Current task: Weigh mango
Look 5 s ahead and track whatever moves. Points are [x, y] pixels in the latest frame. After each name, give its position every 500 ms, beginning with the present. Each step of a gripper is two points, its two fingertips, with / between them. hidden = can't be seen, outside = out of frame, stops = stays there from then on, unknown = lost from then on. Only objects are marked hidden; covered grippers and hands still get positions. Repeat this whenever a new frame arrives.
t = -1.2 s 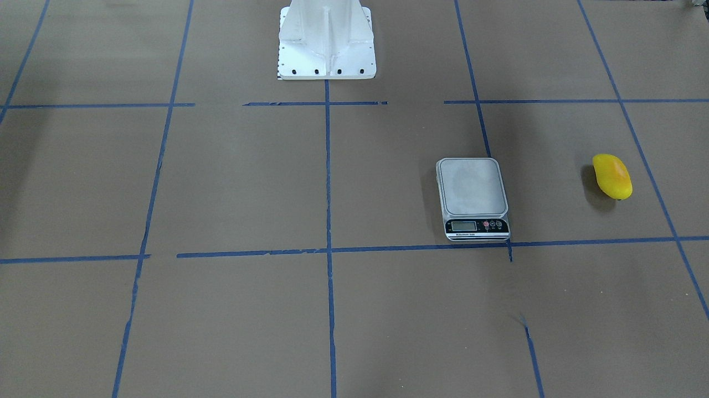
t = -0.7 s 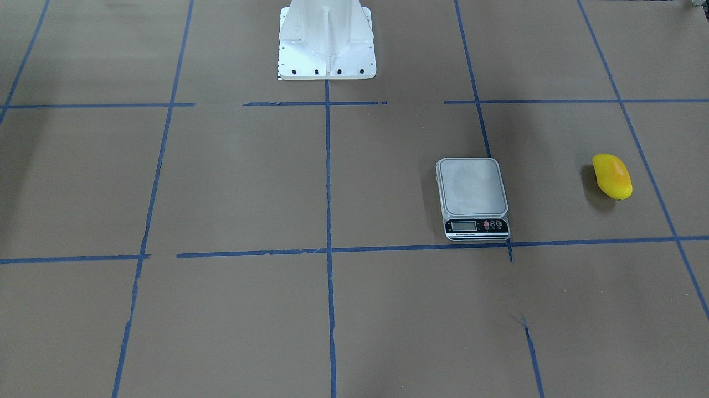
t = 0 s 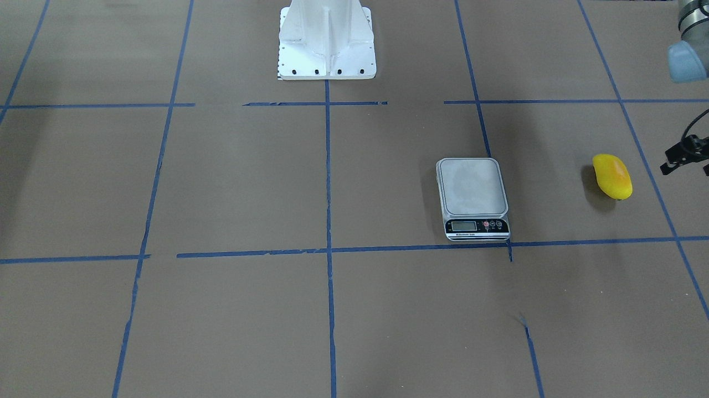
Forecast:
yellow mango: [613, 177] [613, 177] [605, 176] [592, 175] [579, 174] [498, 175] [474, 174] stops
robot's left gripper: [708, 172]/[667, 171] [652, 176]/[615, 177] [634, 175]/[598, 176] [621, 176]/[594, 176] [590, 171]/[564, 172] [497, 171]/[473, 174] [477, 170]/[453, 173] [488, 173]/[454, 177] [520, 182]/[481, 185] [649, 186]/[603, 183] outside

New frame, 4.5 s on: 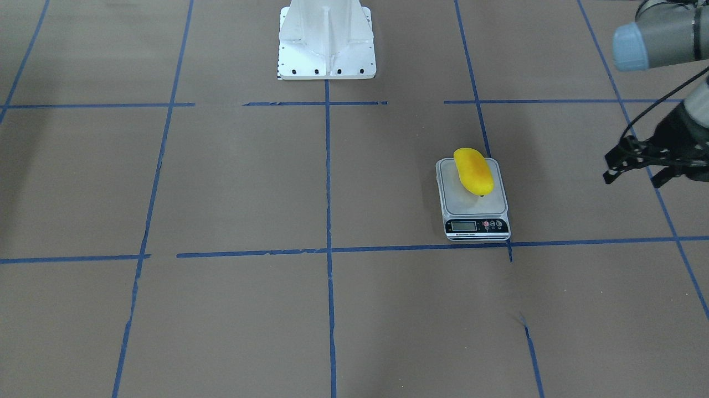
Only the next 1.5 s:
robot's left gripper: [649, 186]/[603, 183] outside outside outside

